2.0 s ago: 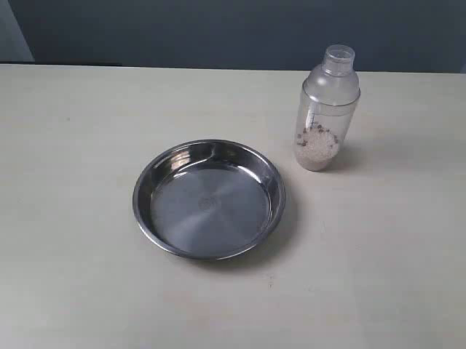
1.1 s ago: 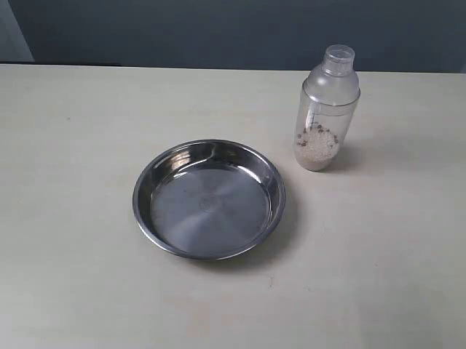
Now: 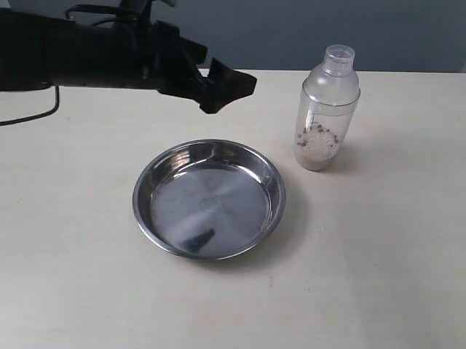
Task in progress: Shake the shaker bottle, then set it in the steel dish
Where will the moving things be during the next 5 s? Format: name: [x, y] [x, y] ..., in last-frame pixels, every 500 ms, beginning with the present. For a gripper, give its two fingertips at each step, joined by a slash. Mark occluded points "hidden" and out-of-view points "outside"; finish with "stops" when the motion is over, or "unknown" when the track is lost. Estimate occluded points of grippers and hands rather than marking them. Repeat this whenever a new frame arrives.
clear shaker bottle with grains: [327, 111] [327, 111] [327, 111] [327, 111] [330, 111] [331, 111] [331, 111] [331, 111] [332, 106] [330, 98] [330, 98]
robot's left gripper: [208, 55]/[254, 85] [241, 93]/[282, 118] [261, 118]/[302, 142] [291, 131]/[324, 145] [298, 131]/[331, 141] [292, 109]/[333, 123] [297, 107]/[345, 123] [274, 118]/[326, 130] [268, 98]/[323, 114] [282, 65]/[332, 83] [302, 89]/[346, 118]

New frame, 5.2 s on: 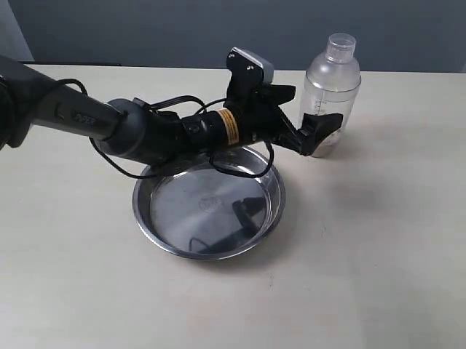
clear shaker bottle with grains: [330, 98] [330, 98] [330, 98] [330, 98] [330, 98] [330, 98] [330, 98] [330, 98] [329, 97] [342, 101] [350, 97]
robot's left gripper: [299, 92]/[344, 119] [289, 99]/[335, 124] [276, 99]/[324, 115] [279, 98]/[327, 114] [280, 99]/[328, 116] [280, 100]/[327, 118] [274, 94]/[322, 110] [301, 100]/[348, 117] [308, 97]/[354, 115] [318, 100]/[358, 122] [337, 113]/[378, 135]

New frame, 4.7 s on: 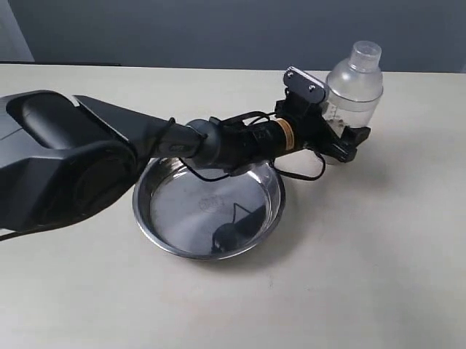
clear shaker bottle with grains: [350, 105] [350, 93] [247, 99] [171, 111] [173, 114] [191, 114] [194, 113] [197, 97] [198, 83] [198, 102] [198, 107]
robot's left gripper: [333, 107]/[372, 132] [333, 101]/[376, 125] [206, 103]/[259, 114] [168, 119]/[217, 129] [179, 154]/[223, 163] [180, 117]/[230, 134] [184, 92]/[236, 114] [187, 117]/[236, 136] [180, 146]/[228, 163] [186, 144]/[232, 160] [186, 106]/[236, 126]

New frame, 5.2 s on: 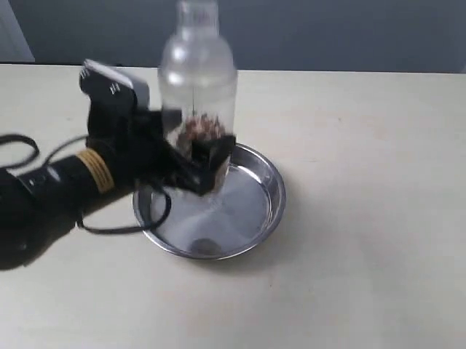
clear shaker bottle with grains: [199, 101] [193, 145] [192, 159] [196, 94] [189, 114] [188, 122] [199, 131] [202, 134] [203, 135] [208, 116] [210, 99]
robot's left gripper: [185, 119]/[234, 142] [180, 148]/[227, 169] [178, 156]/[224, 177] [176, 93]/[228, 114] [198, 102]/[243, 123] [179, 109]/[226, 131] [185, 140]/[232, 158] [184, 135]/[232, 150] [193, 77]/[246, 96] [204, 104]/[253, 125] [191, 133]/[238, 153]

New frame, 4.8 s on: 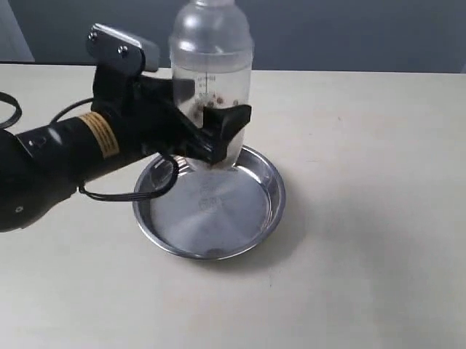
clear shaker bottle with grains: [212, 81] [207, 126] [208, 144] [211, 150] [208, 152] [207, 156] [208, 162] stops
robot's left gripper: [199, 89]/[250, 113] [195, 130]/[242, 150] [192, 143]/[237, 165] [200, 147]/[243, 168] [199, 147]/[242, 166] [192, 155]/[241, 178] [180, 166]/[231, 188] [103, 155]/[165, 191] outside/[49, 108] outside/[47, 231] outside

